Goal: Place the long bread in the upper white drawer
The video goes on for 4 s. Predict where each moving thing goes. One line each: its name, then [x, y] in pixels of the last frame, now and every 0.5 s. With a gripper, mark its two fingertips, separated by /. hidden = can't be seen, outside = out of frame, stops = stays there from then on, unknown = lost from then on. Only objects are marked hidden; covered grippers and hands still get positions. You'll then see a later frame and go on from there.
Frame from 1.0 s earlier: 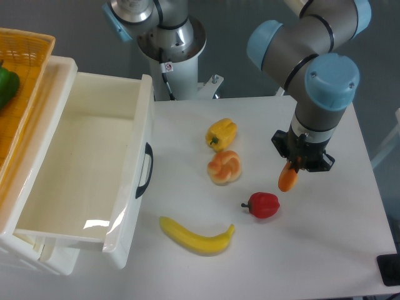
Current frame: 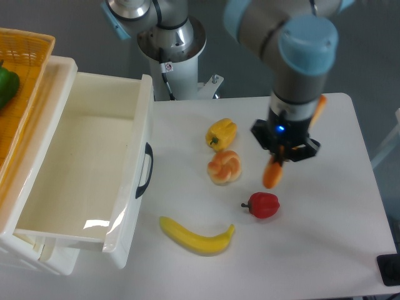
long orange bread: [295, 141] [239, 130] [160, 124] [112, 121] [97, 142] [88, 164] [82, 175] [80, 180] [80, 180]
gripper: [284, 164]/[284, 164] [223, 147]/[223, 147] [146, 140]/[146, 140] [93, 129]/[93, 129] [85, 165]/[85, 165] [95, 175]/[69, 168] [105, 169]/[60, 157] [181, 173]/[138, 160] [261, 174]/[224, 158]

